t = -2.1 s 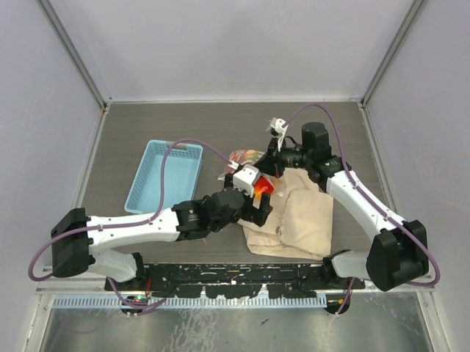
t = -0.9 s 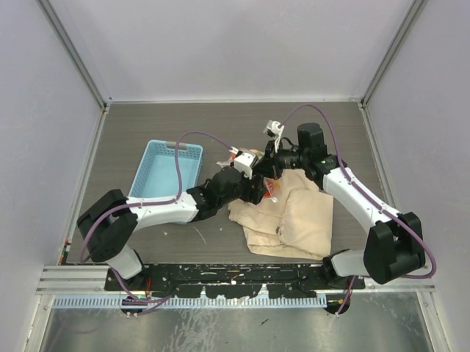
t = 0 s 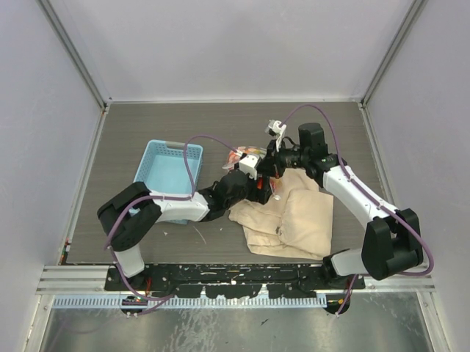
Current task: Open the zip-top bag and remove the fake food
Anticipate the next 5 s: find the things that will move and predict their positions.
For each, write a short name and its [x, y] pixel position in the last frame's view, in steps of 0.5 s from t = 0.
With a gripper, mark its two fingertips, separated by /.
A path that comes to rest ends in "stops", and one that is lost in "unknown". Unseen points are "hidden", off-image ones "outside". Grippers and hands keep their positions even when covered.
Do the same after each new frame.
red-orange toy pear: [264, 186] [264, 186] [264, 187] [264, 187] [263, 186] [260, 184] [259, 185] [257, 185] [252, 187] [242, 189] [221, 189]
robot's left gripper: [256, 181]/[274, 189] [256, 182]/[273, 189] [257, 185]/[267, 189] [255, 187]/[262, 190] [252, 182]/[271, 190] [249, 182]/[265, 188] [250, 183]/[268, 191] [249, 184]/[266, 191] [250, 185]/[261, 189] [236, 190]/[248, 194] [213, 193]/[226, 196]
robot's right gripper: [253, 170]/[253, 170] [253, 170]/[253, 170] [252, 171]/[252, 171] [253, 171]/[253, 171] [252, 173]/[254, 170] [271, 163]/[274, 157] [264, 173]/[265, 173] [262, 176]/[262, 176] [265, 177]/[265, 176] stops

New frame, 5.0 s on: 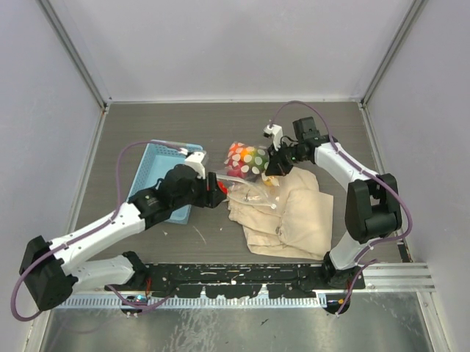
clear polka-dot zip-top bag: [248, 175] [248, 175] [248, 175] [248, 175] [248, 175] [249, 173] [255, 170] [270, 163] [291, 160] [298, 167] [275, 188]
red-orange toy pear: [219, 188] [189, 175] hidden [168, 194] hidden hidden [168, 194] [169, 196] [169, 196] [169, 196] hidden
round red toy fruit: [235, 171] [235, 171] [235, 171] [235, 171] [235, 171] [235, 171] [241, 169] [259, 164] [278, 163] [285, 168] [259, 184]
robot's left gripper: [210, 192]/[223, 195] [176, 179]/[189, 176] [159, 177]/[181, 164] [165, 176]/[187, 165] [202, 190]/[218, 187] [221, 201]/[234, 199] [227, 187]/[240, 184] [257, 159]/[260, 159] [285, 153]/[287, 153] [279, 177]/[281, 177] [237, 198]/[239, 198]
robot's right gripper: [267, 174]/[267, 174] [267, 173]/[267, 173] [267, 173]/[267, 173] [263, 176]/[266, 168] [243, 189]/[248, 169] [245, 181]/[246, 179] [248, 169]/[248, 169] [275, 149]/[275, 149] [296, 135]/[296, 135] [283, 156]/[283, 156] [253, 182]/[253, 182]

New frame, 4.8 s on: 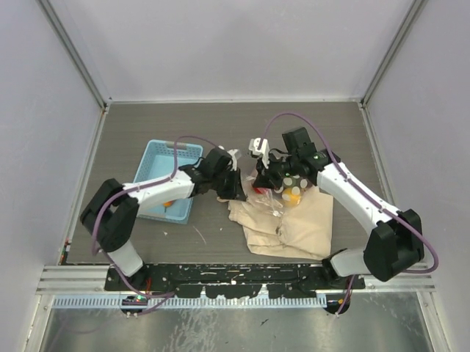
clear polka-dot zip-top bag: [275, 188] [275, 187] [275, 185] [276, 185] [277, 183] [277, 180] [271, 176] [265, 172] stops
round red toy fruit: [260, 185] [256, 183] [253, 182] [254, 180] hidden [254, 173] [252, 167] [250, 162] [252, 161] [247, 161] [245, 160]
robot's left gripper: [244, 199]/[246, 199] [230, 195]/[237, 195] [245, 193]/[257, 193] [252, 187]/[264, 188] [252, 180]/[264, 182] [248, 174]/[261, 180] [239, 163]/[254, 171] [234, 161]/[249, 169] [234, 159]/[251, 168] [239, 160]/[255, 168] [242, 161]/[256, 168]
robot's right gripper: [254, 184]/[254, 184] [253, 178]/[253, 178] [251, 179]/[251, 179] [251, 178]/[251, 178] [251, 175]/[251, 175] [256, 174]/[260, 164] [276, 152]/[282, 145] [251, 144]/[253, 143] [254, 152]/[254, 152] [253, 155]/[253, 155] [253, 157]/[253, 157]

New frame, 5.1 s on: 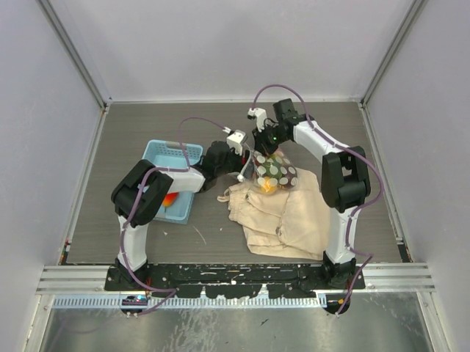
clear polka-dot zip-top bag: [268, 169] [265, 168] [256, 171] [252, 173] [250, 173] [246, 174] [243, 173] stops
round red toy fruit: [245, 159] [245, 163] [245, 177] [242, 180] [240, 182] [238, 182] [236, 179] [234, 180] [235, 184] [233, 187] [232, 188]
robot's left gripper: [243, 161]/[255, 166] [240, 162]/[253, 167] [237, 172]/[250, 174] [234, 177]/[249, 179] [231, 180]/[245, 181] [229, 181]/[243, 182] [227, 176]/[240, 173] [225, 178]/[235, 173] [228, 182]/[238, 177] [224, 186]/[238, 183] [218, 187]/[239, 187]
robot's right gripper: [254, 156]/[254, 156] [266, 147]/[272, 143] [262, 181]/[267, 162] [244, 178]/[254, 160] [247, 169]/[252, 162] [248, 168]/[248, 168] [247, 169]/[247, 169] [248, 169]/[248, 169] [247, 174]/[247, 174] [245, 177]/[246, 177] [245, 178]/[245, 178]

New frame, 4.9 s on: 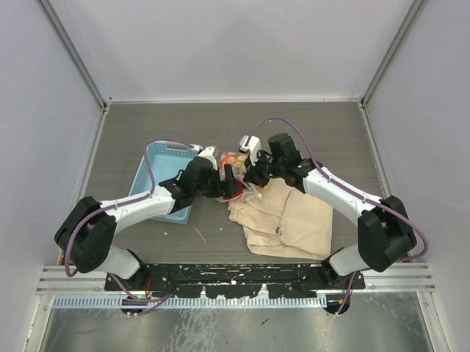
round red toy fruit: [232, 188] [232, 187] [233, 186] [232, 186] [227, 184] [204, 176] [185, 171] [184, 175] [183, 180] [183, 183] hidden
robot's left gripper: [219, 188]/[239, 188] [221, 184]/[242, 186] [222, 186]/[244, 188] [224, 184]/[242, 186] [217, 183]/[235, 184] [196, 176]/[215, 176] [173, 171]/[192, 169] [166, 176]/[184, 169] [159, 174]/[182, 163] [158, 170]/[180, 158] [197, 173]/[210, 167]
robot's right gripper: [245, 179]/[245, 179] [245, 178]/[245, 178] [244, 179]/[244, 178] [244, 178]/[244, 178] [245, 177]/[245, 177] [246, 177]/[246, 177] [248, 176]/[248, 176] [248, 175]/[248, 175] [249, 176]/[249, 176] [248, 176]/[248, 176] [253, 169]/[253, 169]

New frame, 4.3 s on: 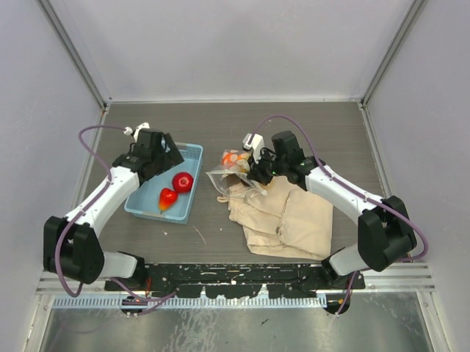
clear polka-dot zip-top bag: [238, 173] [241, 173] [244, 173] [247, 173] [249, 172] [246, 169] [247, 169] [245, 168] stops
robot's left gripper: [157, 171]/[180, 158] [181, 170]/[197, 162] [229, 186]/[237, 185] [234, 186]/[244, 185] [235, 186]/[246, 185] [235, 185]/[250, 184] [236, 185]/[251, 184] [237, 183]/[253, 182] [237, 180]/[255, 180] [237, 183]/[256, 183] [238, 185]/[251, 186]
robot's right gripper: [249, 176]/[249, 176] [251, 172]/[251, 172] [251, 170]/[251, 170] [250, 182]/[251, 173] [269, 159]/[270, 159] [262, 170]/[262, 170] [268, 169]/[268, 168] [266, 175]/[267, 175] [259, 180]/[259, 180] [255, 185]/[255, 184] [253, 185]/[253, 184]

